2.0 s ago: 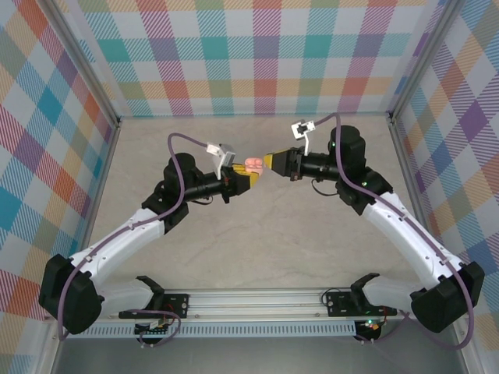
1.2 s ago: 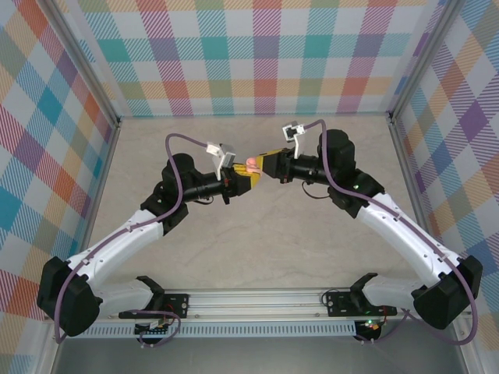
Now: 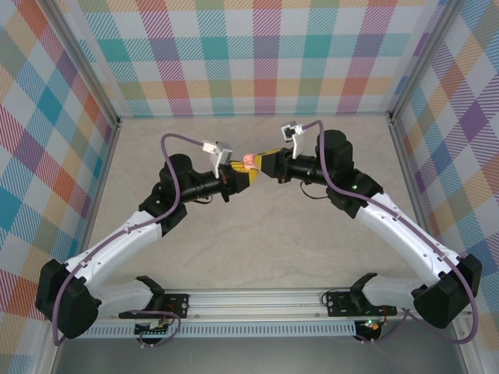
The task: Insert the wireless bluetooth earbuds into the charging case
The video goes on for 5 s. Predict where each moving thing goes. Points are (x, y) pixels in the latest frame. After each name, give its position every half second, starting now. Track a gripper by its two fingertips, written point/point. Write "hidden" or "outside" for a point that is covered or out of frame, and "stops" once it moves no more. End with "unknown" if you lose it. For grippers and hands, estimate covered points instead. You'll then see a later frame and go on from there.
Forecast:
pink charging case: (252, 163) (250, 162) (248, 161) (245, 158) (237, 154) (233, 158) stops
pink earbud: (253, 163) (250, 163) (247, 161) (243, 158) (235, 154) (231, 159) stops
robot's left gripper: (254, 170)/(256, 172) (253, 168)/(255, 171) (251, 170)/(253, 173) (247, 166)/(249, 169) (239, 161)/(241, 164) (235, 165)/(237, 169) stops
robot's right gripper: (255, 159)/(258, 158) (254, 161)/(260, 157) (271, 153)/(283, 150) (269, 161)/(282, 162) (237, 171)/(247, 172) (222, 184)/(231, 183) (221, 191)/(230, 189) (224, 191)/(231, 189) (230, 191)/(234, 189) (258, 202)/(262, 201) (265, 215)/(270, 213)

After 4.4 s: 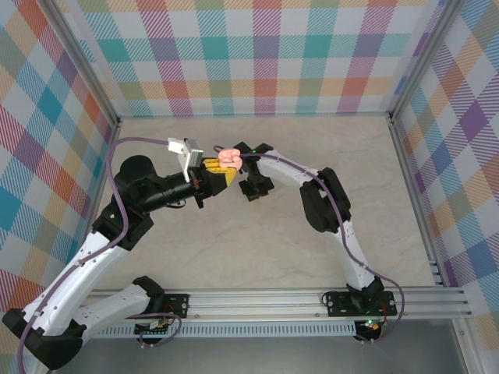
robot's right gripper: (253, 199)/(257, 198) (266, 216)/(269, 214) (260, 213)/(269, 209) (256, 216)/(261, 214) (265, 218)/(269, 217) (270, 213)/(277, 210) (268, 209)/(276, 207) (270, 207)/(276, 206) (265, 206)/(270, 204) (257, 205)/(265, 201) (264, 208)/(266, 207)

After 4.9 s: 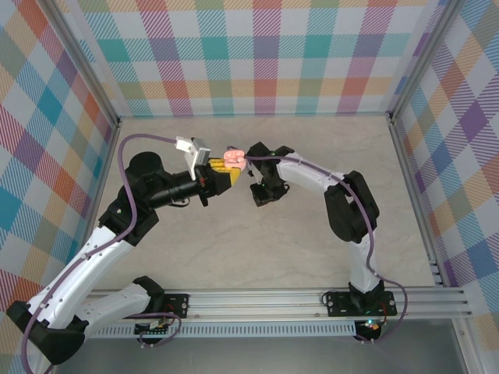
pink charging case: (235, 161) (235, 162) (235, 162) (235, 163) (235, 163) (235, 162) (233, 162) (232, 162) (233, 162) (240, 166) (250, 171)
pink earbud: (232, 161) (232, 162) (232, 162) (232, 163) (232, 163) (232, 162) (231, 162) (230, 162) (231, 161) (238, 165) (249, 170)
pink earbud: hidden hidden hidden (259, 201) (259, 201) (259, 201) (259, 201) (261, 203) hidden hidden (276, 166)
robot's left gripper: (236, 168)/(238, 171) (236, 169)/(238, 172) (236, 169)/(238, 172) (236, 169)/(238, 172) (236, 169)/(238, 172) (236, 169)/(238, 172) (235, 169)/(237, 172) (234, 169)/(236, 172) (232, 166)/(235, 169) (241, 174)/(244, 175) (250, 178)/(253, 179)
robot's right gripper: (260, 205)/(265, 203) (268, 210)/(268, 210) (265, 204)/(266, 204) (263, 201)/(266, 199) (251, 191)/(260, 189) (253, 200)/(260, 198) (254, 201)/(261, 199) (256, 200)/(260, 199) (271, 196)/(275, 196) (276, 177)/(279, 178) (276, 162)/(280, 162)

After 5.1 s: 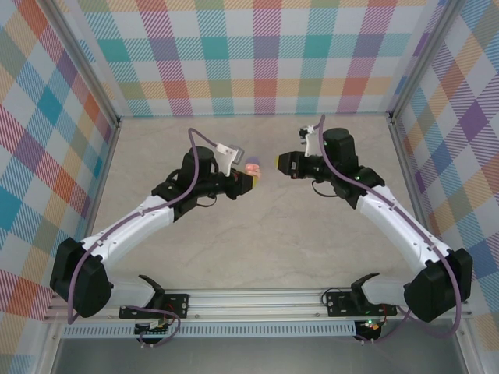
pink earbud: (276, 166) (268, 169) (261, 171) (259, 172) (258, 172) hidden hidden hidden hidden hidden (258, 167)
robot's right gripper: (275, 161)/(279, 161) (268, 161)/(271, 159) (261, 160)/(264, 158) (256, 162)/(260, 160) (256, 162)/(259, 160) (256, 164)/(259, 162) (253, 166)/(257, 163) (251, 169)/(257, 164) (251, 166)/(260, 161) (266, 160)/(276, 158) (265, 168)/(273, 165)

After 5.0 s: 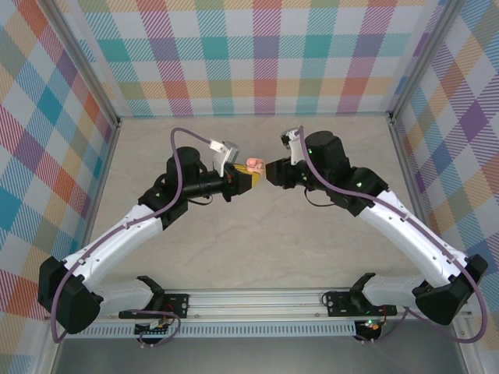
robot's right gripper: (265, 168)/(272, 166) (259, 173)/(265, 170) (262, 168)/(267, 165) (269, 164)/(271, 163) (264, 168)/(267, 167) (261, 171)/(263, 170) (258, 174)/(260, 173) (253, 173)/(256, 171) (279, 157)/(282, 156) (266, 169)/(268, 168) (263, 168)/(265, 167)

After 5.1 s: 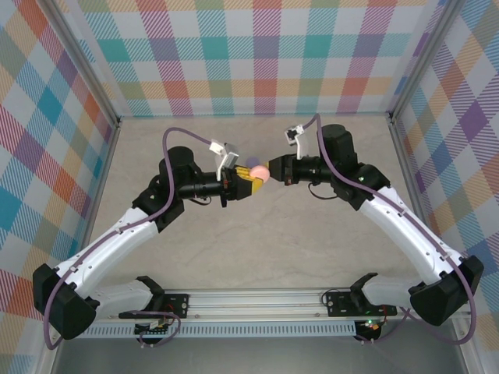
pink charging case: (260, 175) (259, 177) (258, 179) (260, 192) (261, 197) stops
robot's left gripper: (260, 179)/(261, 182) (259, 172)/(262, 173) (258, 185)/(261, 185) (260, 198)/(263, 198) (258, 201)/(264, 200) (243, 199)/(259, 198) (210, 175)/(231, 178) (173, 183)/(196, 184) (159, 185)/(187, 185) stops
robot's right gripper: (264, 167)/(265, 167) (283, 166)/(290, 166) (287, 172)/(296, 172) (287, 174)/(296, 173) (287, 177)/(297, 177) (297, 177)/(309, 177) (323, 180)/(336, 181) (341, 182)/(354, 184) (337, 186)/(353, 187) (337, 181)/(351, 181) (327, 182)/(351, 181)

